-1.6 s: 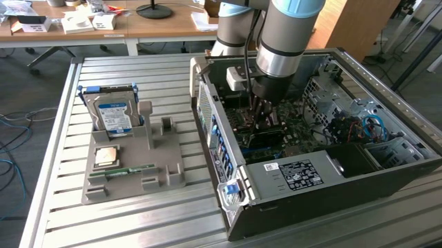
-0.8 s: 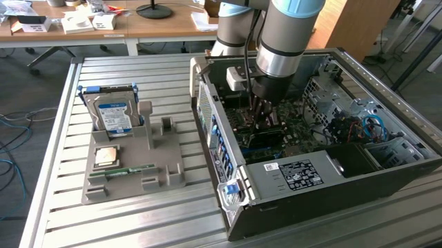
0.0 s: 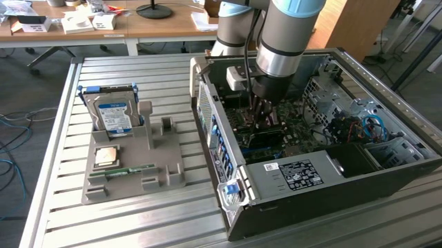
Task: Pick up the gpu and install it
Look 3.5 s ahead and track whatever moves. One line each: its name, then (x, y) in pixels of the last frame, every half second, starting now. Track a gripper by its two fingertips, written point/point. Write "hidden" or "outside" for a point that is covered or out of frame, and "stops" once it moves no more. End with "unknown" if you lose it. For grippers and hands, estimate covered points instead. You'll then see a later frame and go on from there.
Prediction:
gripper: (255, 131)/(256, 131) (256, 130)/(256, 130) (256, 128)/(257, 128) (257, 126)/(257, 126) (258, 124)/(258, 124) (258, 122)/(258, 122) (259, 120)/(259, 120) (260, 118)/(260, 118)

